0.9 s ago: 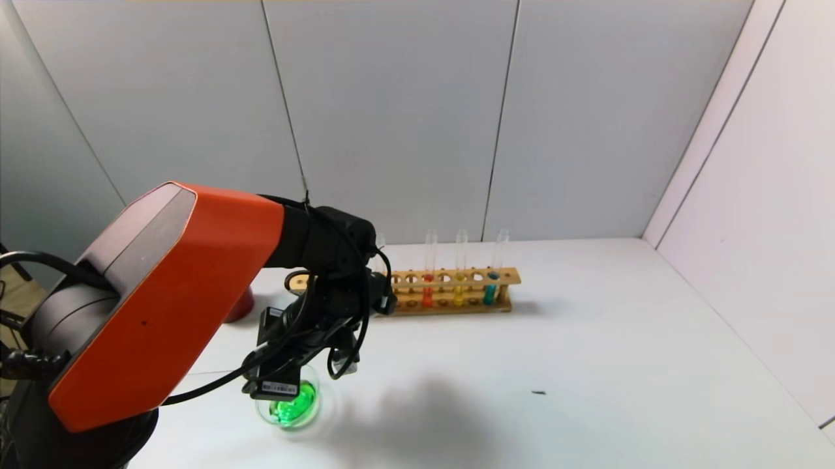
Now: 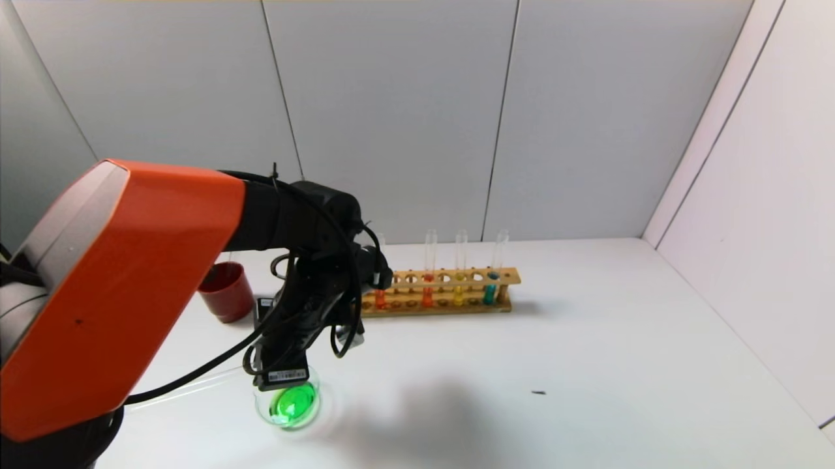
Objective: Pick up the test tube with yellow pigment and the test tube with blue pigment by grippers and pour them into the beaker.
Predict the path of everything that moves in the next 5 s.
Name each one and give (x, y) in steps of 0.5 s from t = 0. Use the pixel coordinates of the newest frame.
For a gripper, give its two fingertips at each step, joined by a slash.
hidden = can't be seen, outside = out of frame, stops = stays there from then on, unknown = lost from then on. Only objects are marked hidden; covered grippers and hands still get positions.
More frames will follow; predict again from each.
clear test tube with yellow pigment residue: (198, 383) (178, 367) (164, 306) (189, 249) (198, 251) (208, 252) (218, 264) (223, 269) (227, 270) stops
robot's left gripper: (258, 368)/(259, 378) (238, 322)/(244, 331) (196, 256)/(206, 261) (189, 195)/(199, 196) (198, 204)/(207, 204) (206, 215)/(215, 214) (213, 236)/(222, 236) (199, 243)/(231, 241) (162, 227)/(226, 224) (95, 224)/(175, 224) outside/(77, 329)

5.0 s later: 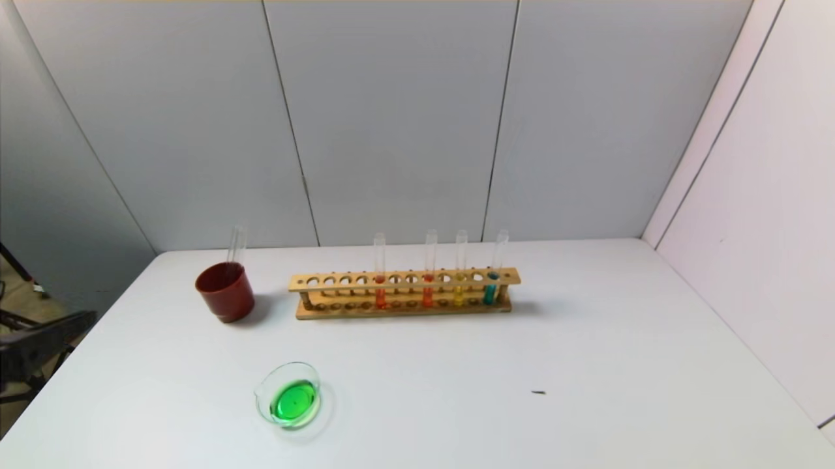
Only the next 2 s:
robot's left gripper: outside/(77, 329) outside outside outside outside

